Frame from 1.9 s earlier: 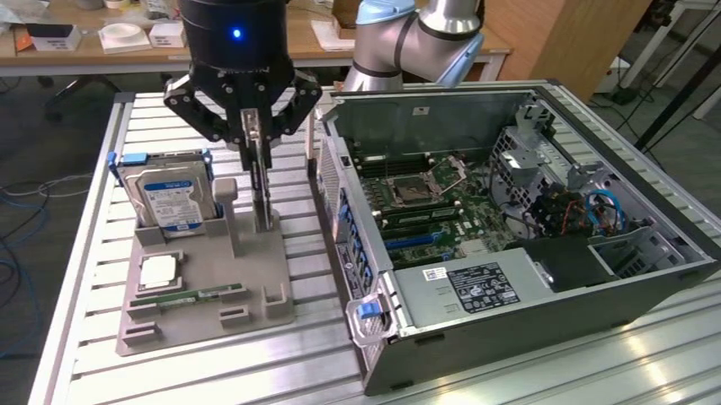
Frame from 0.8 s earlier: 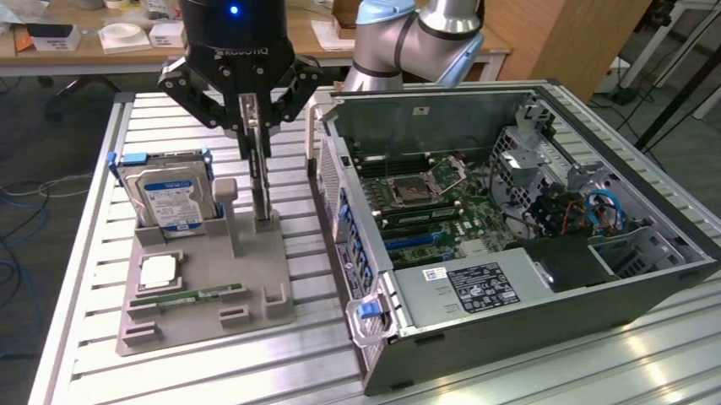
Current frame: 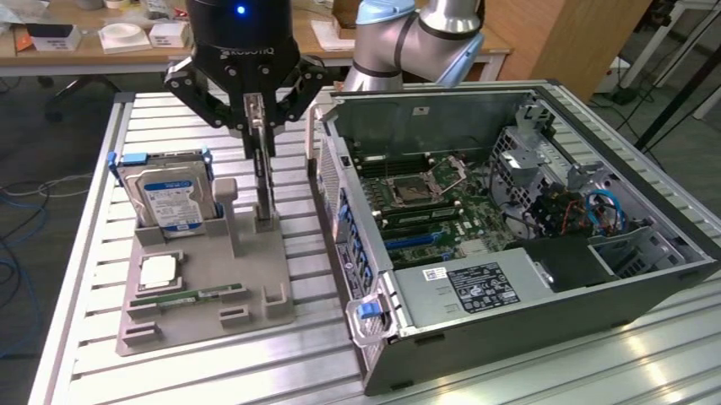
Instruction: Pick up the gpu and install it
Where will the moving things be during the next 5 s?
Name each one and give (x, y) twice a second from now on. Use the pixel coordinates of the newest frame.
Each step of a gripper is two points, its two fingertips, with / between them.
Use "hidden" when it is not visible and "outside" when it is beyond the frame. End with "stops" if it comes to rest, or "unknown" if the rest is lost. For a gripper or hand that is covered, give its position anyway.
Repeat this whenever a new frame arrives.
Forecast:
graphics card with metal bracket: (260, 155) (266, 154) (273, 153) (280, 153) (285, 152) (293, 151) (300, 150) (306, 149) (314, 149) (321, 148) (327, 147)
gripper: (267, 154)/(250, 155) (272, 153)/(256, 154) (278, 153)/(262, 154) (284, 152)/(268, 153) (290, 152)/(274, 153) (296, 151)/(280, 152) (302, 150)/(287, 152) (309, 150)/(293, 151) (315, 149)/(300, 150) (322, 149)/(307, 150) (328, 148)/(313, 149)

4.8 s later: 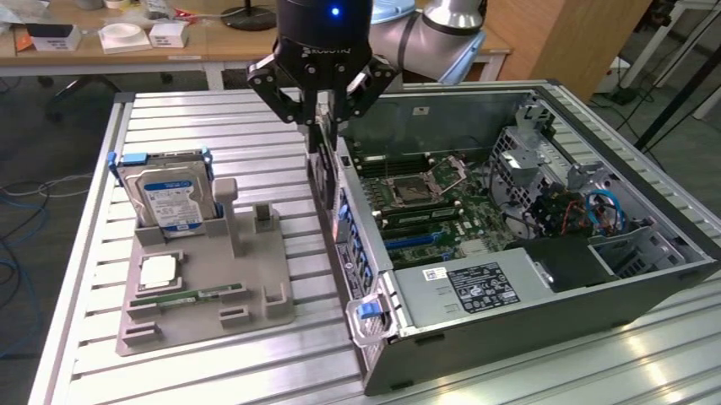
graphics card with metal bracket: (324, 147) (330, 147) (336, 146) (342, 145) (347, 145) (352, 144) (358, 144) (364, 143) (369, 142) (375, 142) (380, 141)
gripper: (326, 148)/(311, 150) (332, 148)/(317, 149) (338, 147)/(324, 148) (343, 147)/(329, 148) (348, 146)/(334, 147) (353, 146)/(339, 147) (359, 145)/(345, 146) (365, 145)/(351, 146) (371, 144)/(357, 145) (376, 144)/(363, 145) (382, 143)/(369, 144)

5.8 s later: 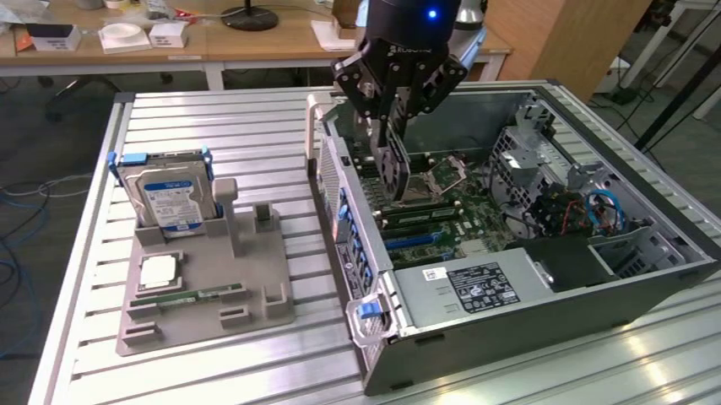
graphics card with metal bracket: (389, 141) (394, 140) (399, 140) (404, 139) (409, 139) (414, 138) (419, 138) (424, 137) (428, 136) (433, 136) (437, 135)
gripper: (391, 142)/(377, 143) (396, 142)/(382, 143) (400, 141)/(387, 142) (405, 141)/(392, 142) (410, 140)/(397, 142) (415, 140)/(402, 141) (420, 139)/(407, 141) (425, 139)/(413, 140) (430, 139)/(418, 140) (435, 138)/(423, 139) (439, 138)/(427, 139)

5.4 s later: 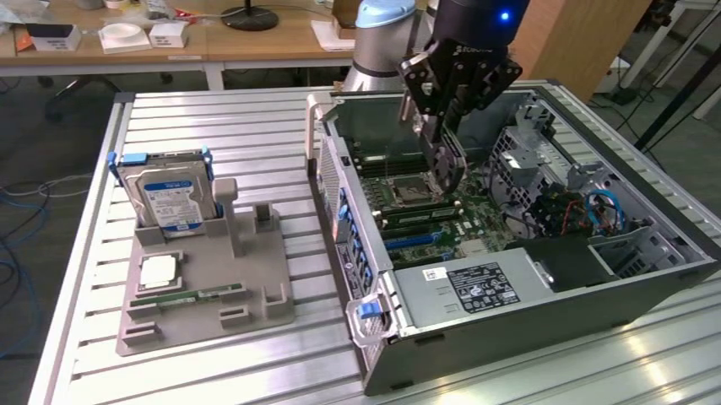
graphics card with metal bracket: (440, 135) (445, 134) (450, 134) (454, 133) (458, 133) (460, 133) (462, 133) stops
gripper: (442, 137)/(430, 139) (446, 137)/(434, 138) (451, 137)/(439, 138) (456, 136)/(444, 137) (461, 136)/(449, 137) (464, 135)/(452, 136) (464, 135)/(452, 136) (465, 135)/(453, 136) (469, 135)/(457, 136) stops

